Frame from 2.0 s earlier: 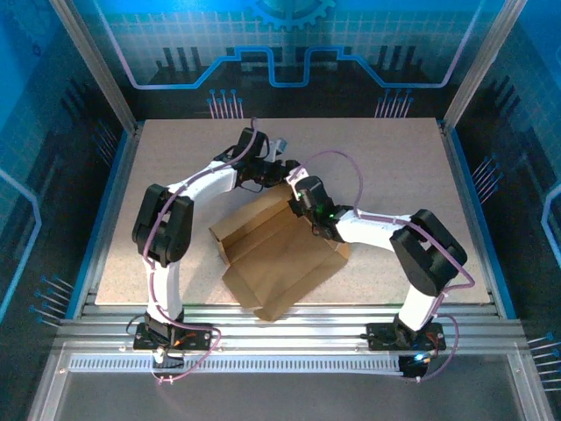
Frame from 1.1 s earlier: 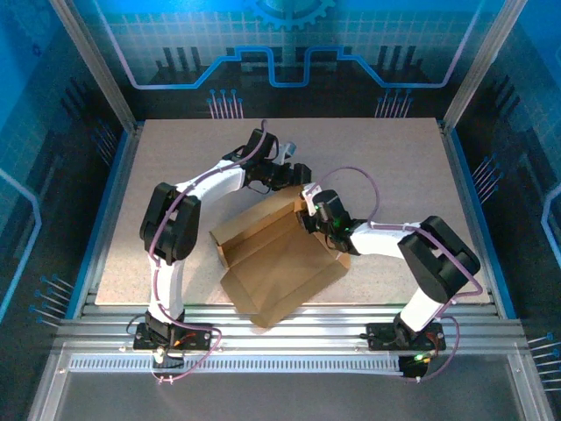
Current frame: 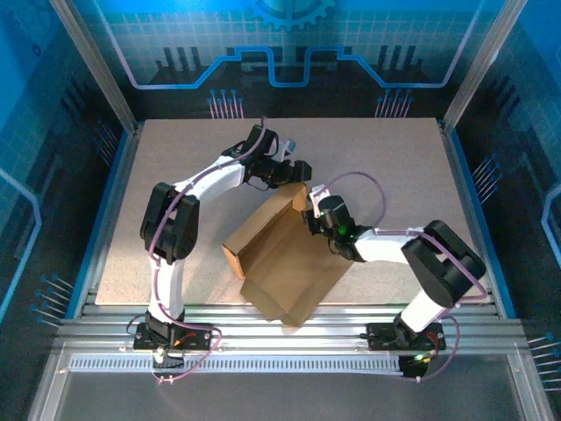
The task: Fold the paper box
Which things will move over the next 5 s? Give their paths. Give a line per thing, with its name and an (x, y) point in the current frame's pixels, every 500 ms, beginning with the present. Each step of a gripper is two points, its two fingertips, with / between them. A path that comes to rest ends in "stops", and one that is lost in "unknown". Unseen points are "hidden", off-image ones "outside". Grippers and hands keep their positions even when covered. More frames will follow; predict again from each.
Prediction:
brown cardboard box: (288, 253) (288, 253) (288, 253) (288, 253) (290, 253) (291, 253) (288, 248) (293, 246) (296, 242) (299, 239) (299, 235)
robot's left gripper: (293, 183)/(311, 179) (293, 170)/(315, 172) (290, 184)/(313, 191) (292, 189)/(308, 196) (291, 189)/(304, 196) (291, 187)/(304, 194) (264, 187)/(277, 187) (255, 193)/(266, 190) (252, 197)/(264, 192) (244, 177)/(260, 171) (269, 164)/(283, 168)
robot's right gripper: (306, 210)/(314, 207) (324, 213)/(337, 209) (333, 219)/(350, 215) (333, 221)/(351, 217) (334, 221)/(352, 217) (332, 224)/(358, 221) (338, 224)/(363, 226) (336, 237)/(353, 243) (339, 235)/(343, 237) (344, 212)/(346, 212) (342, 205)/(343, 205)

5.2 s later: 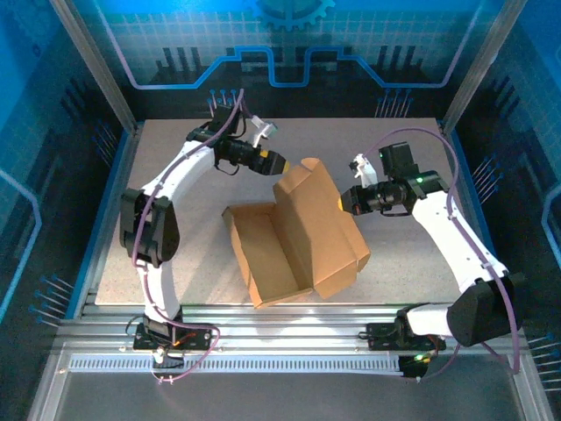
brown cardboard box: (298, 233) (297, 234) (299, 235) (299, 237) (305, 238) (304, 231) (302, 228) (300, 228) (298, 227) (299, 215) (300, 204)
robot's left gripper: (275, 161)/(288, 168) (291, 171)/(299, 176) (292, 179)/(297, 183) (292, 181)/(295, 184) (290, 183)/(291, 184) (273, 184)/(274, 184) (257, 188)/(259, 189) (256, 188)/(257, 189) (253, 191)/(255, 192) (250, 186)/(252, 186) (247, 176)/(249, 175)
robot's right gripper: (340, 204)/(341, 204) (337, 202)/(338, 202) (336, 197)/(337, 196) (335, 198)/(335, 198) (330, 198)/(338, 194) (346, 195)/(370, 191) (347, 205)/(370, 202) (352, 206)/(362, 204) (352, 213)/(355, 212) (351, 194)/(353, 194) (344, 174)/(346, 174)

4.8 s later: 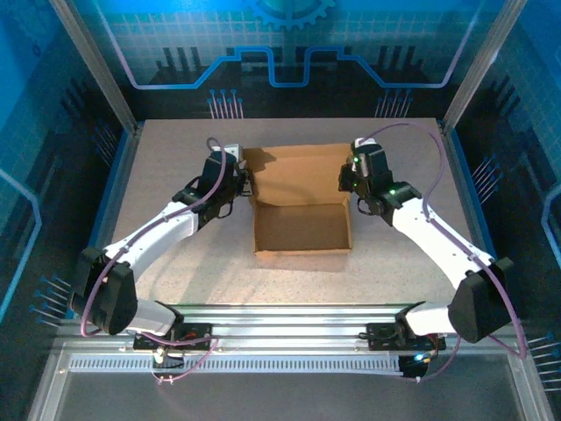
brown cardboard box: (301, 200) (299, 210) (301, 226) (302, 234) stops
robot's left gripper: (248, 175)/(250, 175) (250, 184)/(252, 184) (250, 203)/(253, 202) (252, 214)/(255, 214) (250, 220)/(253, 220) (250, 220)/(253, 220) (250, 221)/(253, 221) (251, 222)/(254, 221) (252, 224)/(254, 223) (245, 233)/(258, 232) (233, 244)/(262, 247)
robot's right gripper: (347, 170)/(350, 170) (347, 184)/(349, 185) (349, 201)/(353, 201) (350, 212)/(354, 212) (349, 219)/(353, 219) (348, 219)/(352, 220) (349, 218)/(352, 219) (349, 217)/(353, 219) (351, 228)/(356, 230) (347, 237)/(363, 244) (338, 249)/(364, 252)

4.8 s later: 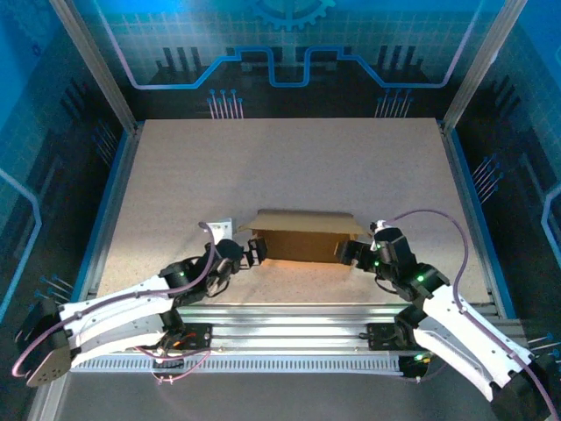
robot's left gripper: (231, 241)/(260, 240) (238, 240)/(264, 249) (243, 198)/(272, 203) (265, 204)/(288, 205) (270, 219)/(292, 219) (274, 237)/(297, 237) (272, 239)/(297, 239) (266, 226)/(292, 225) (252, 216)/(279, 213) (240, 233)/(266, 228) (243, 242)/(268, 236)
robot's right gripper: (340, 247)/(365, 252) (345, 244)/(371, 243) (336, 205)/(363, 204) (324, 204)/(346, 207) (320, 222)/(340, 226) (316, 234)/(337, 236) (315, 240)/(337, 243) (310, 225)/(333, 226) (327, 213)/(353, 214) (327, 223)/(353, 224) (324, 229)/(348, 233)

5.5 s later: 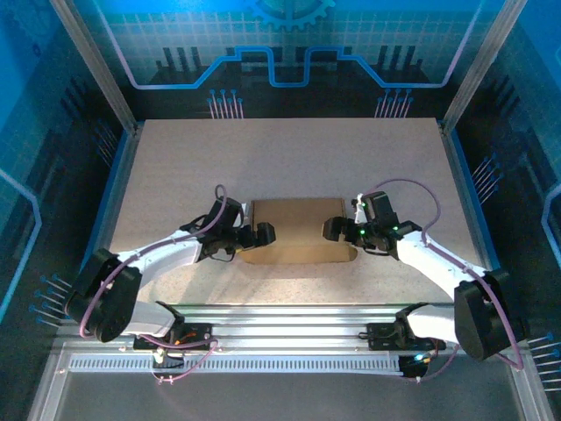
brown cardboard box: (299, 231) (300, 230) (301, 227) (304, 223) (307, 227) (309, 231) (308, 230) (309, 225) (310, 224) stops
robot's left gripper: (248, 243)/(272, 236) (252, 239)/(276, 233) (251, 237)/(276, 231) (250, 229)/(274, 216) (255, 234)/(277, 218) (257, 225)/(280, 207) (255, 223)/(279, 203) (255, 215)/(278, 196) (255, 211)/(277, 193) (246, 202)/(271, 191) (247, 201)/(262, 200)
robot's right gripper: (326, 230)/(352, 236) (324, 233)/(349, 238) (325, 229)/(350, 234) (330, 209)/(355, 216) (340, 215)/(361, 225) (340, 214)/(362, 227) (335, 207)/(360, 222) (338, 202)/(362, 218) (344, 197)/(367, 215) (354, 192)/(377, 206) (361, 198)/(378, 202)

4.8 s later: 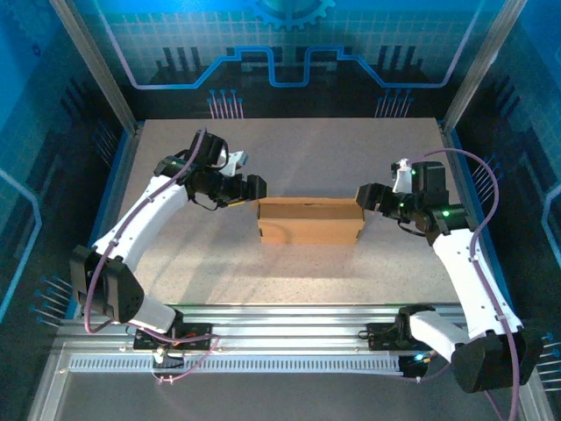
robot's left gripper: (245, 200)/(266, 195) (248, 207)/(260, 207) (252, 204)/(262, 204) (258, 204)/(263, 204) (259, 205)/(263, 205) (259, 206)/(262, 206) (258, 215)/(261, 215) (259, 216)/(263, 216) (257, 216)/(264, 216) (251, 214)/(267, 215) (257, 207)/(274, 208)
robot's right gripper: (359, 195)/(378, 201) (362, 201)/(378, 203) (364, 203)/(374, 204) (365, 203)/(370, 204) (366, 203)/(368, 204) (366, 205)/(369, 206) (364, 207)/(373, 208) (355, 192)/(363, 194) (350, 197)/(358, 198) stops

